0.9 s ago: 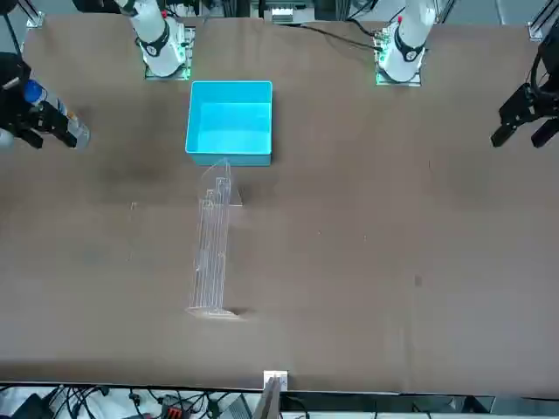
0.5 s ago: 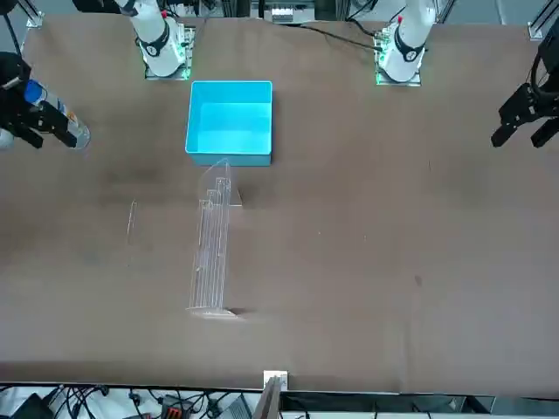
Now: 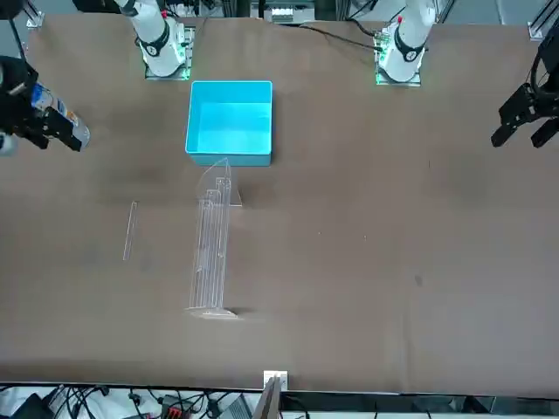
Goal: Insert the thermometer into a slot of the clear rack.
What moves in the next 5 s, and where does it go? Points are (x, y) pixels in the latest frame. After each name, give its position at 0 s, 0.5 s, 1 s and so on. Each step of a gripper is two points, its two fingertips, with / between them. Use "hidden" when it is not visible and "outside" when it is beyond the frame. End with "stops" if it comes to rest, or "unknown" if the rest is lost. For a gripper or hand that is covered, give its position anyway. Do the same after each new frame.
left gripper: (79, 148)/(45, 147) (91, 175)/(60, 178) (109, 199)/(81, 201) (124, 220)/(100, 222) (133, 229)/(111, 231) (136, 231)/(117, 234) (139, 234)/(123, 236) (139, 235)/(129, 237) (135, 236)/(127, 237) stops

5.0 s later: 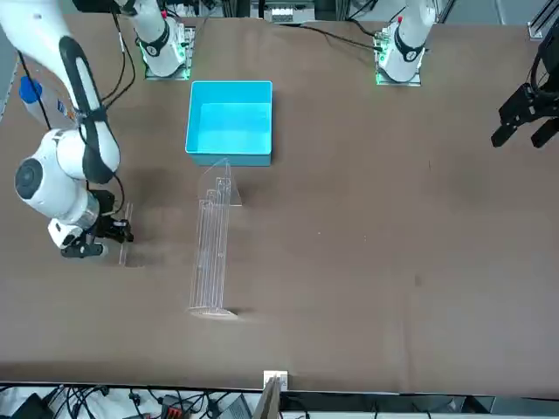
clear glass thermometer tube: (126, 235) (142, 223) (175, 228) (184, 232) (194, 237) (199, 239) (201, 240) stops
left gripper: (132, 238)/(123, 240) (148, 230)/(140, 232) (180, 235)/(172, 236) (190, 240)/(182, 241) (200, 245)/(192, 246) (204, 247)/(196, 247) (207, 247)/(197, 247) (202, 245)/(189, 244) (173, 233)/(153, 234) (144, 221)/(118, 223) (107, 193)/(75, 196)

